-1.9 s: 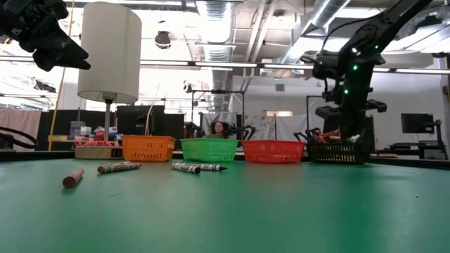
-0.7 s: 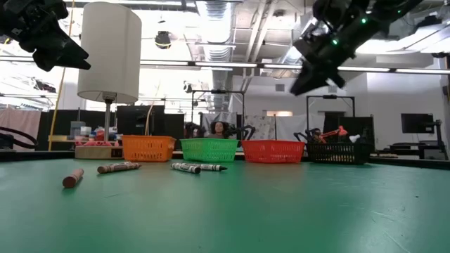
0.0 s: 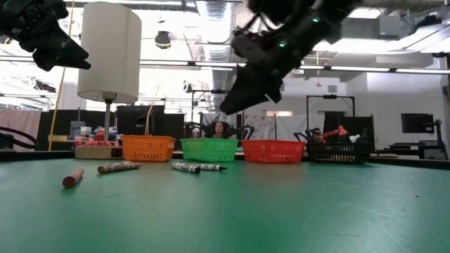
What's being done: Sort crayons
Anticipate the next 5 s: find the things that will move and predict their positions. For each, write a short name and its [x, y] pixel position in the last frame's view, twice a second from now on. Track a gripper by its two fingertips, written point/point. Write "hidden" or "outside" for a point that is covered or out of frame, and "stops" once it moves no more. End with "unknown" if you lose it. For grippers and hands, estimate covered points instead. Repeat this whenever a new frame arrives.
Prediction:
black crayon: [207, 167] [207, 167] [207, 167] [209, 167] [210, 167] [212, 139] [220, 116] [244, 120] [271, 133] [278, 141] hidden
robot's right gripper: [222, 109]/[225, 111] [199, 133]/[203, 133] [199, 155]/[205, 153] [206, 170]/[212, 168] [212, 175]/[214, 173] [215, 161]/[216, 161] [217, 108]/[217, 108] [243, 121]/[243, 121] [274, 136]/[274, 136] [278, 143]/[278, 141] [235, 108]/[238, 110]

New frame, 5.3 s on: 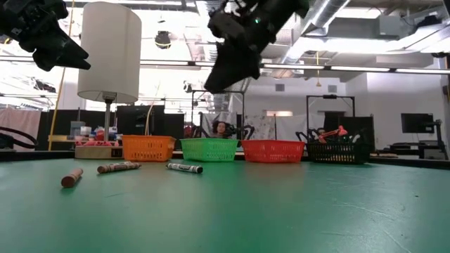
black crayon: [184, 168] [184, 168] [184, 168] [184, 168] [185, 167] [188, 159] [191, 147] [195, 134] [234, 105] [259, 112] [270, 130]
robot's right gripper: [206, 88]/[210, 91] [194, 110]/[200, 112] [184, 129]/[193, 131] [178, 139]/[189, 140] [177, 159]/[189, 159] [181, 175]/[192, 174] [190, 173]/[191, 173] [191, 133]/[191, 133] [236, 95]/[236, 95] [257, 117]/[257, 117] [267, 128]/[267, 128]

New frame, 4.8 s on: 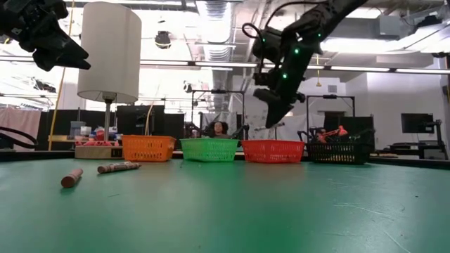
black crayon: [269, 127] [271, 134] [273, 139] hidden hidden hidden hidden hidden hidden hidden hidden
black crayon: [121, 166] [121, 166] [121, 166] [121, 166] [121, 166] [121, 166] [121, 166] [121, 166] [121, 166] [124, 166] [137, 166]
brown crayon: [119, 168] [119, 168] [119, 168] [119, 168] [119, 168] [119, 168] [119, 168] [119, 168] [119, 168] [121, 168] [172, 170]
robot's right gripper: [267, 127]/[267, 127] [268, 128]/[268, 128] [271, 145]/[272, 145] [267, 142]/[269, 142] [215, 95]/[217, 98] [167, 84]/[173, 87] [126, 123]/[134, 124] [123, 135]/[140, 137] [123, 132]/[139, 134] [121, 161]/[139, 160] [138, 174]/[150, 174]

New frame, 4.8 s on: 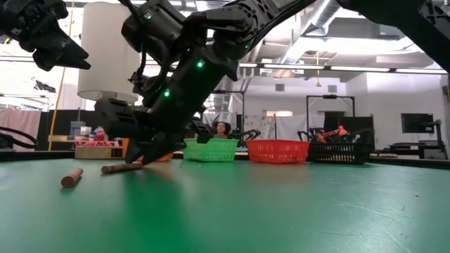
black crayon: [127, 166] [153, 166] [178, 144] [203, 122] [239, 106] [270, 114] [278, 126] hidden hidden hidden hidden
brown crayon: [122, 168] [247, 173] hidden hidden hidden hidden hidden hidden hidden hidden hidden
robot's right gripper: [131, 169]/[146, 169] [143, 176]/[147, 176] [144, 159]/[144, 159] [183, 123]/[184, 123] [233, 105]/[233, 105] [261, 120]/[261, 120] [269, 133]/[269, 133] [271, 143]/[271, 143] [267, 144]/[270, 144] [264, 130]/[267, 130] [297, 116]/[300, 118]

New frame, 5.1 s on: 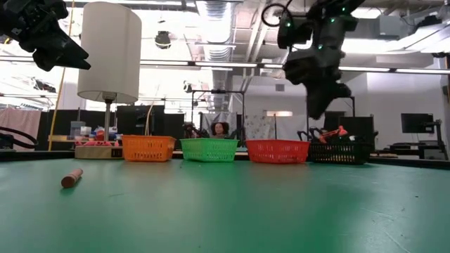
robot's right gripper: [309, 117]/[312, 119] [369, 107]/[373, 110] [446, 100]/[449, 101] outside outside outside outside outside outside outside outside

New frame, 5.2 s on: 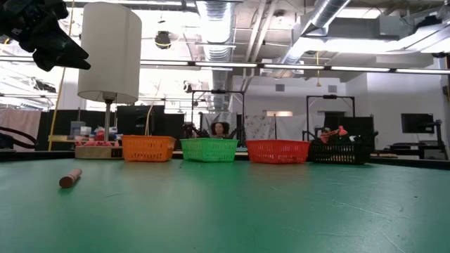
brown crayon: hidden hidden hidden hidden [326, 119] [250, 113] [191, 116] [157, 125] hidden hidden hidden
robot's right gripper: outside outside outside outside [360, 122]/[360, 122] [231, 98]/[231, 98] [164, 109]/[164, 109] [143, 118]/[143, 118] [154, 130]/[156, 131] [152, 115]/[158, 117] [132, 85]/[141, 88]

